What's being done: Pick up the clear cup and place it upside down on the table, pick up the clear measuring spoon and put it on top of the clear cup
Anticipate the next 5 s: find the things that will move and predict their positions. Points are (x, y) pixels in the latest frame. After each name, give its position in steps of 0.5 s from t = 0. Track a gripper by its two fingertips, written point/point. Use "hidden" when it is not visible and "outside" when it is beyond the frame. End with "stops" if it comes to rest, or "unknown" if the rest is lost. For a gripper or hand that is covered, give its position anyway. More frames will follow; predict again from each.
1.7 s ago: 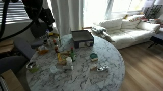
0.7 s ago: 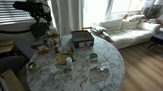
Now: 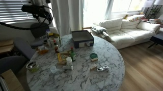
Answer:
clear plastic cup: (54, 41) (54, 41) (54, 41) (54, 41) (54, 41) (54, 41) (54, 41) (54, 41) (51, 37) (49, 32) (39, 30)
gripper: (50, 24)/(41, 22) (50, 27)/(40, 25) (53, 33)/(44, 33) (55, 38)/(48, 38) (57, 38)/(50, 38) (59, 38)/(53, 37) (58, 39)/(56, 38) (58, 39)/(57, 39) (57, 36)/(57, 36) (53, 28)/(53, 28) (45, 24)/(44, 24)

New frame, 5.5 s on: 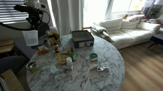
clear plastic cup: (31, 38) (31, 43) (30, 45) (29, 51) (33, 52) (37, 53) (37, 54) (37, 55) (36, 57) stops
gripper: (38, 30)/(37, 30) (38, 34)/(38, 34) (36, 38)/(35, 38) (36, 44)/(36, 44) (39, 43)/(38, 44) (41, 45)/(41, 45) (42, 47)/(41, 47) (45, 44)/(39, 46) (47, 43)/(38, 46) (47, 44)/(37, 47) (48, 43)/(40, 45)

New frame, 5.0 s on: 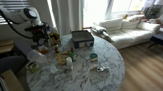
gripper: (48, 43)/(40, 45) (48, 45)/(40, 46) (41, 52)/(35, 50) (41, 52)/(36, 50) (41, 55)/(40, 51) (39, 58)/(41, 53) (39, 58)/(42, 52) (40, 57)/(44, 51) (40, 59)/(45, 53) (39, 59)/(44, 54) (38, 60)/(44, 55)

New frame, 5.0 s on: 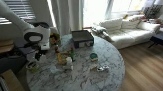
clear plastic cup: (36, 57) (36, 56) (39, 56) (41, 55) (42, 54) (45, 54) (46, 54) (46, 54) (46, 53) (47, 54) (48, 55)
gripper: (38, 60)/(44, 55) (39, 60)/(44, 55) (41, 60)/(46, 56) (44, 57)/(49, 53) (45, 54)/(50, 51) (46, 52)/(51, 49) (47, 52)/(52, 49) (47, 52)/(52, 49) (47, 50)/(51, 47) (47, 49)/(51, 46) (47, 51)/(52, 48)

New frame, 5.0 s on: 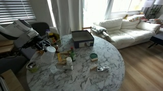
clear plastic cup: (48, 55) (48, 56) (48, 56) (49, 57) (50, 59) stops
gripper: (47, 51)/(52, 48) (46, 51)/(52, 48) (47, 50)/(52, 47) (46, 52)/(52, 48) (47, 49)/(53, 45) (49, 46)/(55, 42) (53, 45)/(58, 41) (53, 50)/(58, 45) (53, 55)/(55, 48) (49, 61)/(52, 54) (48, 66)/(51, 57)

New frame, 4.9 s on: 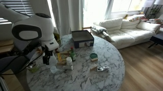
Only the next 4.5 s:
clear measuring spoon: (55, 70) (55, 70) (55, 70) (55, 70) (55, 70) (55, 70) (55, 68) (53, 61) (49, 52) (45, 50)
gripper: (48, 64)/(51, 56) (46, 72)/(50, 62) (49, 73)/(52, 63) (49, 76)/(52, 67) (51, 76)/(53, 69) (52, 73)/(53, 71) (53, 71)/(53, 70) (51, 63)/(51, 63) (48, 53)/(48, 53) (43, 51)/(43, 50)

